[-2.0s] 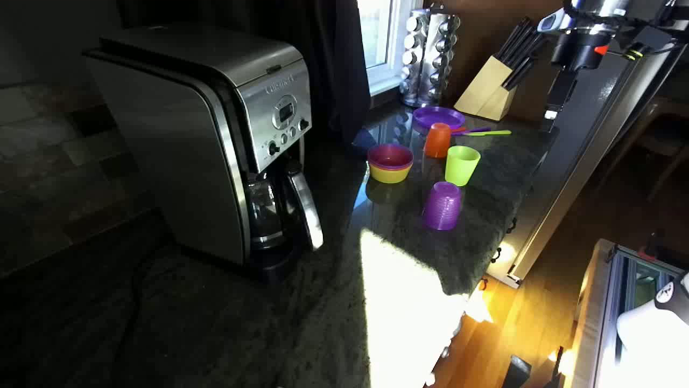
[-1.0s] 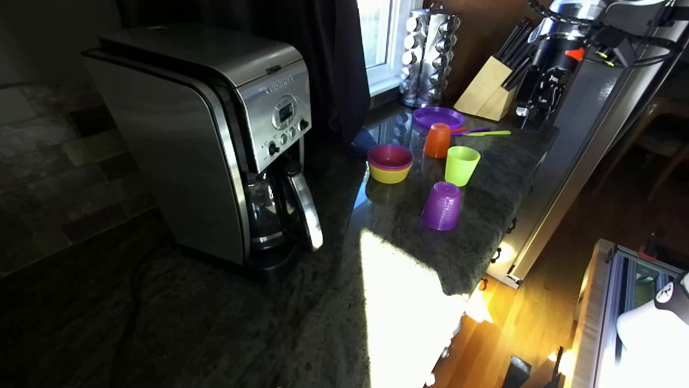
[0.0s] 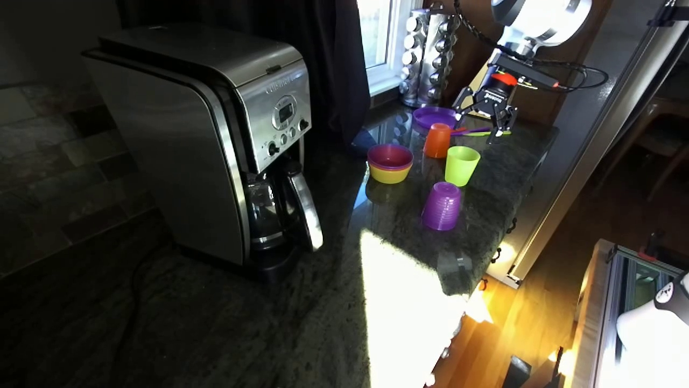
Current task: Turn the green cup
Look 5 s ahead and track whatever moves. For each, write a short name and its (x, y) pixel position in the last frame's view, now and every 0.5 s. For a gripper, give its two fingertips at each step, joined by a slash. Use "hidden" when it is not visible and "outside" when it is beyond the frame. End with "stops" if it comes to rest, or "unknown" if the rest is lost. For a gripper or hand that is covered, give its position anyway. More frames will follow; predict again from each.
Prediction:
green plastic cup: (461, 166) (461, 166) (461, 166) (461, 166) (461, 166) (461, 166) (461, 166) (459, 166) (455, 163) (443, 154) (442, 148)
gripper: (488, 144)/(457, 132) (480, 153)/(448, 143) (479, 160)/(446, 152) (475, 168)/(443, 161) (478, 172)/(444, 166) (478, 174)/(445, 169) (477, 174)/(443, 169) (471, 177)/(446, 173) (465, 174)/(442, 169) (449, 166)/(427, 158) (447, 156)/(426, 147)

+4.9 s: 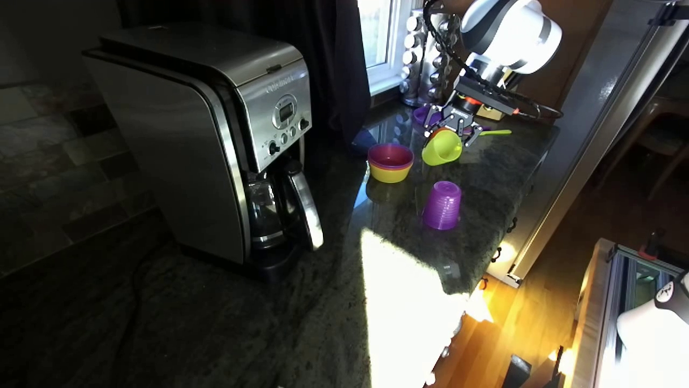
green plastic cup: (442, 149) (442, 145) (442, 141) (442, 137) (454, 131) (457, 125) (454, 125) (455, 125) (455, 126) hidden hidden
gripper: (446, 158)/(425, 149) (450, 142)/(430, 132) (444, 137)/(425, 127) (445, 134)/(425, 125) (459, 123)/(439, 116) (464, 116)/(444, 109) (461, 117)/(441, 109) (463, 116)/(442, 109) (462, 117)/(441, 112) (449, 119)/(428, 113) (445, 116)/(425, 109)

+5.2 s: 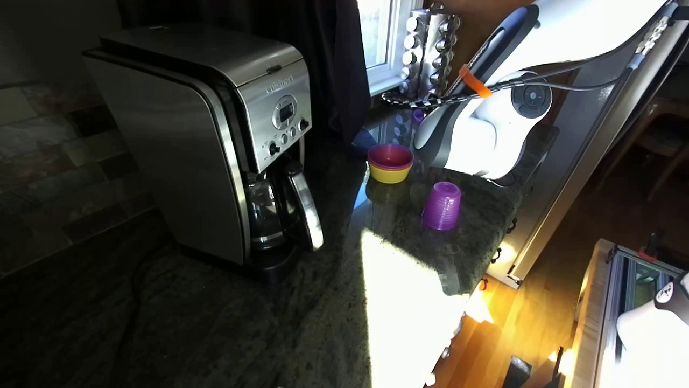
purple plastic cup: (442, 206) (442, 206) (442, 206) (439, 211) (436, 216) (432, 220) (431, 223) (429, 226) (427, 233) stops
gripper: (445, 116)/(425, 109) (458, 109)/(438, 102) (490, 116)/(468, 109) (501, 121)/(478, 114) (485, 110)/(462, 104) (467, 109)/(443, 105) (462, 110)/(438, 106) (465, 107)/(441, 104) (462, 111)/(438, 109) (454, 116)/(430, 114) (454, 118)/(427, 117)

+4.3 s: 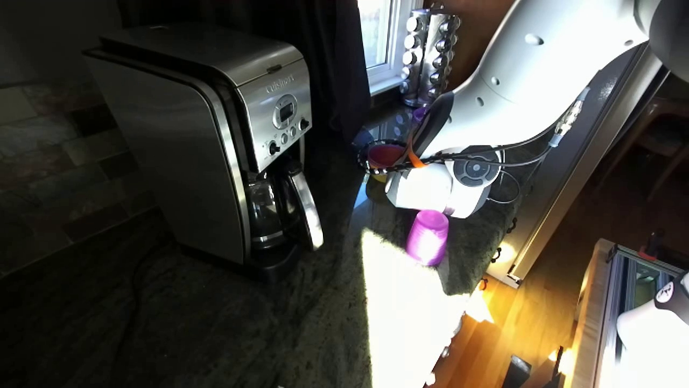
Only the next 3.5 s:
gripper: (458, 113)/(434, 112) (452, 118)/(429, 116) (456, 118)/(424, 116) (454, 115)/(422, 112) (463, 106)/(432, 108) (471, 100)/(441, 105) (460, 108)/(430, 111) (447, 111)/(423, 107)

